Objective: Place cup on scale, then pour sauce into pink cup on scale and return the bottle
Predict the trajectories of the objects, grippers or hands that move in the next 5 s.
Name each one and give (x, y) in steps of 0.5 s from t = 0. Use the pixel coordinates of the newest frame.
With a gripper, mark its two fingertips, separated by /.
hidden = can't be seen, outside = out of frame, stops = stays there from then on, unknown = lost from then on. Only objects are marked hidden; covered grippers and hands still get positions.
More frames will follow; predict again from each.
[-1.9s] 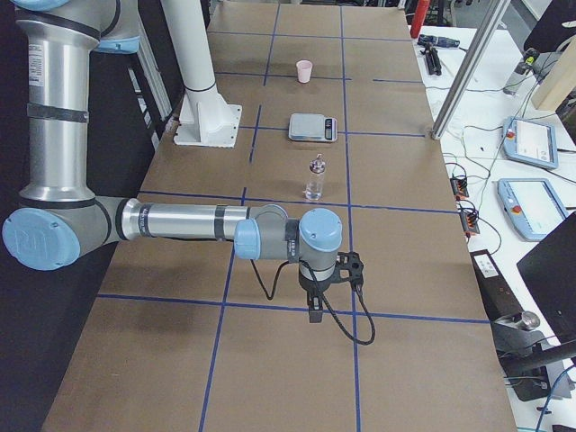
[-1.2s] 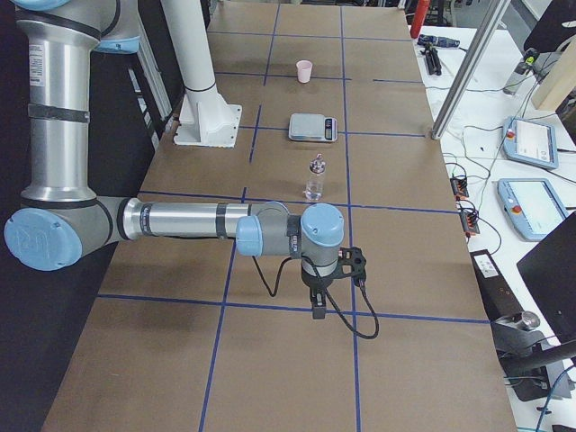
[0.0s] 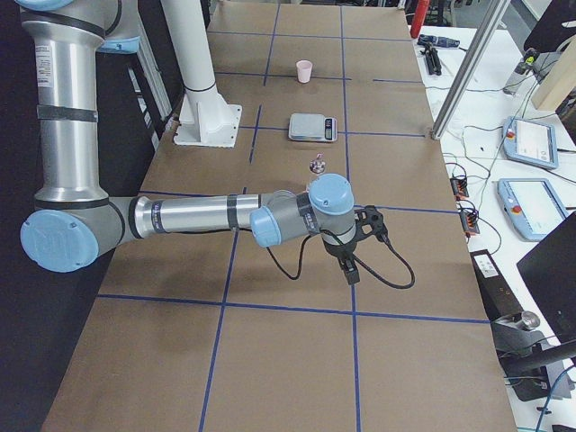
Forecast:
pink cup: (304, 71) (304, 71) (304, 71) (304, 71) (304, 71) (303, 71) (305, 74) (309, 81) (316, 104) (315, 110) (314, 115)
left gripper: outside outside outside (312, 52)/(312, 47) (309, 57)/(308, 53) (306, 62)/(305, 59) (307, 67)/(306, 64) (311, 73)/(310, 71) (316, 96)/(316, 93) (316, 102)/(315, 99) (315, 107)/(314, 104)

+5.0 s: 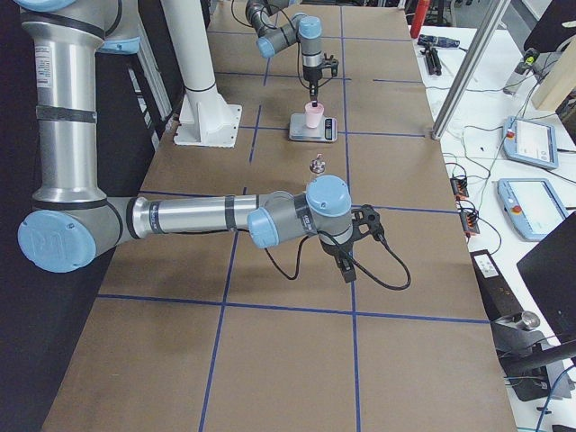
right gripper: (350, 282)/(349, 277) (350, 279)/(350, 275) (351, 277)/(350, 273) (347, 254)/(346, 249) (335, 219)/(334, 214) (316, 181)/(317, 177) (306, 167)/(307, 159) (303, 172)/(304, 160) (299, 178)/(301, 160) (301, 184)/(302, 165) (306, 191)/(307, 171)
left gripper: (315, 107)/(314, 104) (312, 102)/(311, 99) (310, 98)/(309, 93) (310, 72)/(310, 66) outside outside outside outside outside outside outside

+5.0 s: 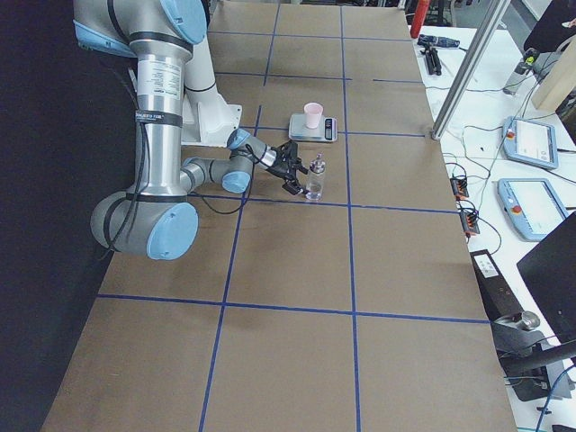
clear glass sauce bottle: (315, 179) (315, 179) (315, 179) (315, 179) (315, 179) (315, 179) (315, 179) (317, 176) (318, 172) (320, 168) (321, 158)
right gripper: (306, 192)/(307, 172) (309, 191)/(310, 170) (311, 189)/(311, 169) (313, 188)/(313, 168) (315, 188)/(314, 167) (317, 187)/(315, 167) (319, 186)/(317, 167) (321, 182)/(319, 164) (324, 177)/(320, 161) (327, 172)/(322, 158) (329, 161)/(323, 148)

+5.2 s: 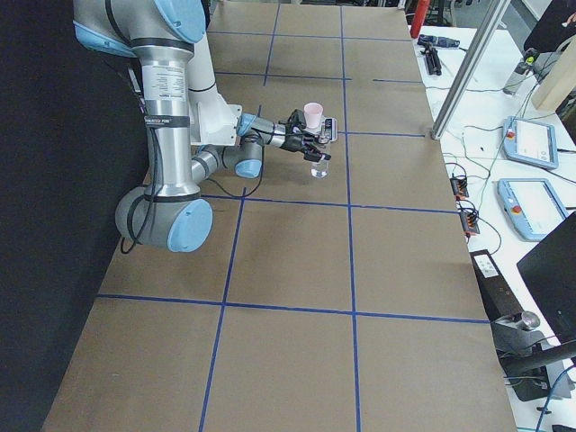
clear glass sauce bottle: (321, 155) (326, 141) (331, 127) (335, 115) (332, 119) (330, 120) (328, 117) stops
right gripper: (329, 158)/(323, 145) (335, 141)/(328, 130) (340, 125)/(332, 115) (344, 111)/(336, 103) (341, 110)/(331, 110) (338, 107)/(327, 115) (335, 104)/(324, 116) stops

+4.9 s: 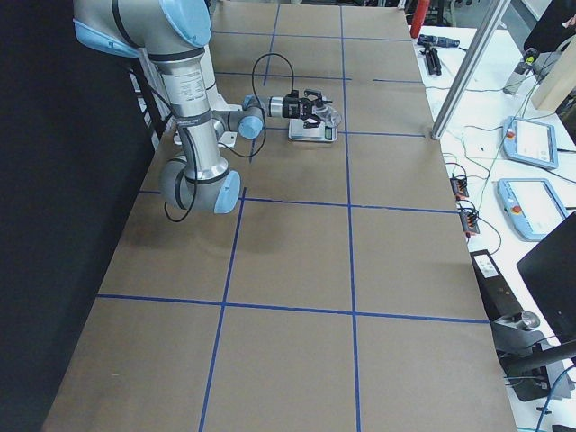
clear glass sauce bottle: (327, 113) (327, 114) (327, 115) (326, 116) (326, 118) (325, 112) (324, 104) (322, 114) (320, 137) (318, 161) (317, 175)
right gripper: (332, 102)/(321, 119) (332, 102)/(321, 118) (332, 102)/(321, 117) (332, 103)/(321, 114) (332, 103)/(320, 111) (332, 105)/(323, 102) (331, 105)/(326, 94) (328, 117)/(326, 103) (326, 142)/(325, 127) (326, 169)/(324, 153) (326, 183)/(323, 167)

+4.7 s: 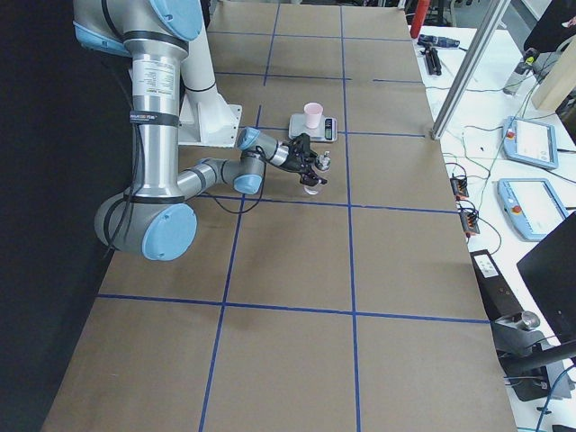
right gripper: (326, 182)/(323, 166) (326, 184)/(323, 168) (326, 186)/(322, 170) (325, 187)/(321, 171) (324, 187)/(320, 170) (324, 187)/(319, 169) (323, 188)/(318, 168) (319, 190)/(315, 168) (311, 193)/(309, 173) (303, 198)/(302, 179) (300, 214)/(298, 195)

